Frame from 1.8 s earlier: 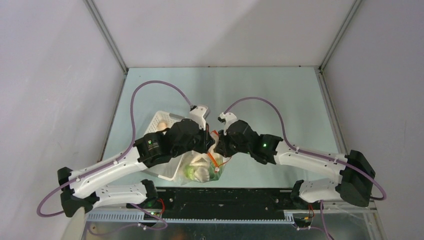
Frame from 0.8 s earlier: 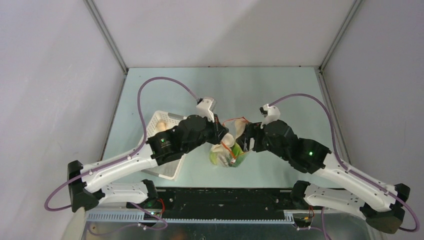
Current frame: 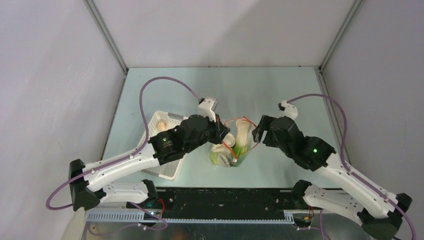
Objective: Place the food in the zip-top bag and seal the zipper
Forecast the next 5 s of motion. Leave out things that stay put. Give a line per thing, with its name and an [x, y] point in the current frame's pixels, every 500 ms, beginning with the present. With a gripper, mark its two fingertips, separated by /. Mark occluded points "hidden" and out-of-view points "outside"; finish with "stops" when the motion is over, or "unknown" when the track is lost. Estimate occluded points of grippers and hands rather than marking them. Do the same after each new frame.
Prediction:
green bell pepper: hidden hidden hidden [147, 157] [147, 157] [147, 157] [148, 156] [153, 150] [169, 130] [221, 112] [237, 129]
left gripper: [230, 131]/[230, 129] [229, 131]/[229, 129] [219, 128]/[219, 123] [175, 134]/[171, 124] [156, 143]/[152, 136] [156, 149]/[147, 147] [157, 153]/[145, 151] [159, 148]/[148, 145] [173, 135]/[166, 124] [221, 120]/[214, 110] [237, 136]/[232, 126]
right gripper: [252, 133]/[256, 142] [256, 137]/[257, 139] [258, 134]/[259, 136] [254, 133]/[256, 136] [254, 133]/[255, 135] [254, 133]/[256, 135] [254, 133]/[256, 135] [254, 133]/[255, 135] [254, 132]/[255, 135] [252, 129]/[254, 132] [251, 130]/[252, 133]

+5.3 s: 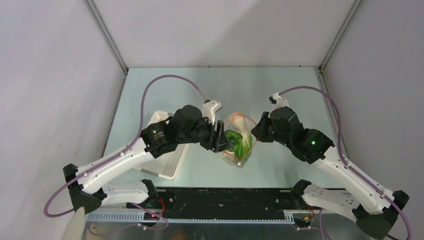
green bell pepper: [232, 141] [233, 143] [236, 148] [236, 153] [234, 149] [231, 144] [230, 147] [231, 142] [232, 143] [234, 142] [236, 141]
left gripper: [233, 147]/[229, 135] [234, 148]/[231, 137] [233, 147]/[226, 130] [231, 142]/[225, 120] [223, 134]/[221, 122] [219, 129]/[219, 126] [223, 129]/[223, 126] [227, 130]/[223, 113] [188, 116]/[177, 96] [175, 119]/[166, 104] [167, 124]/[162, 115]

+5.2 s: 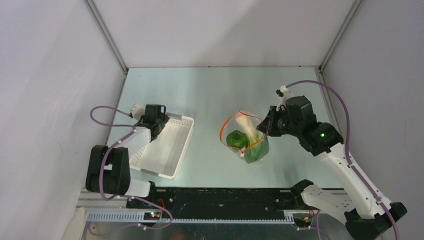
garlic bulb: hidden hidden hidden hidden hidden [231, 129] [240, 132] [247, 138] [246, 143] hidden [246, 147]
left gripper: [164, 127]/[160, 121] [164, 127]/[160, 122] [163, 127]/[159, 122] [163, 127]/[159, 121] [170, 127]/[167, 121] [215, 133]/[210, 126] [240, 138]/[236, 130] [249, 143]/[245, 135] [249, 149]/[246, 138] [251, 155]/[250, 131] [236, 141]/[228, 120]

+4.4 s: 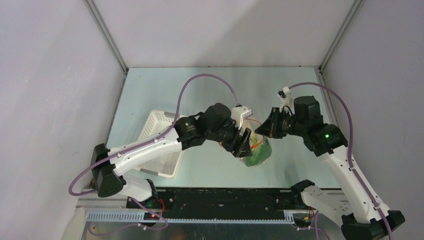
green bell pepper: hidden hidden [234, 142] [233, 142] [234, 143] [234, 144] [234, 141] [237, 137] [239, 134] stops
garlic bulb: hidden hidden [246, 147] [245, 147] [246, 150] [244, 155] [241, 154] [241, 151] [242, 150] stops
bok choy: [254, 142] [252, 142] [252, 142] [251, 142] [248, 141] [245, 139] [249, 141] [252, 142] stops
left gripper: [251, 155]/[250, 131] [239, 145]/[233, 122] [223, 130]/[214, 111] [229, 133]/[225, 120] [230, 130]/[229, 128] [234, 127]/[233, 124] [244, 124]/[241, 119] [240, 128]/[233, 112] [228, 154]/[217, 138] [234, 155]/[224, 143] [239, 152]/[231, 143]
right gripper: [254, 131]/[256, 133] [255, 131]/[256, 133] [255, 131]/[256, 134] [255, 132]/[256, 134] [252, 135]/[254, 137] [249, 139]/[250, 142] [249, 140]/[251, 143] [253, 139]/[254, 142] [256, 138]/[258, 141] stops

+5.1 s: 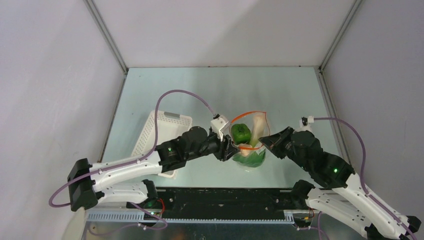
clear zip-top bag with orange zipper: [249, 140] [250, 139] [241, 141] [229, 149] [229, 157] [229, 158] [229, 159] [229, 158] [232, 155] [236, 153] [238, 154]
green bell pepper: [241, 133] [242, 132] [237, 131] [230, 136] [231, 146] [231, 147] [229, 148] [228, 148] [230, 146] [232, 145] [234, 148]
garlic bulb: [244, 150] [243, 146] [238, 144] [231, 149] [232, 160] [232, 162] [229, 162] [228, 162] [231, 161] [234, 161] [239, 165]
bok choy: [254, 141] [255, 139] [246, 141] [233, 150] [233, 160] [233, 161] [232, 162] [233, 161] [236, 158] [240, 155] [242, 156]
left gripper: [239, 151]/[233, 143] [236, 150]/[233, 144] [230, 145]/[229, 143] [223, 148]/[222, 145] [221, 158]/[221, 155] [220, 159]/[220, 156] [217, 159]/[217, 156] [216, 160]/[215, 155] [217, 161]/[214, 148] [220, 162]/[215, 144] [223, 165]/[219, 146]
right gripper: [259, 139]/[260, 141] [258, 138]/[260, 141] [260, 135]/[266, 145] [257, 135]/[269, 151] [243, 137]/[257, 149] [240, 138]/[255, 145] [242, 135]/[253, 140] [243, 133]/[251, 136] [246, 132]/[252, 134] stops

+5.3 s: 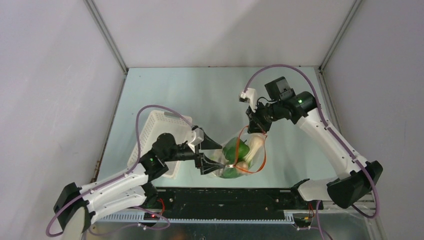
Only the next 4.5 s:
clear zip-top bag with orange zipper: [239, 154] [238, 148] [237, 146] [235, 146] [235, 147] [235, 148] [235, 149] [236, 150] [233, 152] [234, 156]
green bell pepper: [235, 150] [233, 142] [231, 138] [230, 137] [231, 138] [231, 139] [232, 140] [235, 142] [237, 143] [238, 147]
garlic bulb: [242, 167] [231, 158] [226, 153] [223, 150] [222, 150] [222, 151] [223, 151] [226, 151] [229, 150] [229, 153]
bok choy: [244, 156] [241, 152] [239, 151] [238, 151] [238, 152] [237, 153] [238, 153] [238, 154] [236, 157] [235, 160]
left gripper: [225, 166]/[222, 147] [223, 167]/[219, 146] [220, 162]/[216, 142] [217, 156]/[213, 138] [216, 154]/[214, 141] [217, 153]/[215, 146] [218, 153]/[216, 148] [217, 152]/[216, 149] [221, 150]/[219, 148] [221, 152]/[220, 149]
right gripper: [248, 131]/[251, 132] [248, 129]/[251, 130] [248, 130]/[250, 131] [247, 132]/[249, 133] [247, 133]/[249, 133] [247, 133]/[250, 134] [247, 133]/[250, 134] [250, 134]/[253, 135] [249, 136]/[264, 143] [227, 144]/[246, 148]

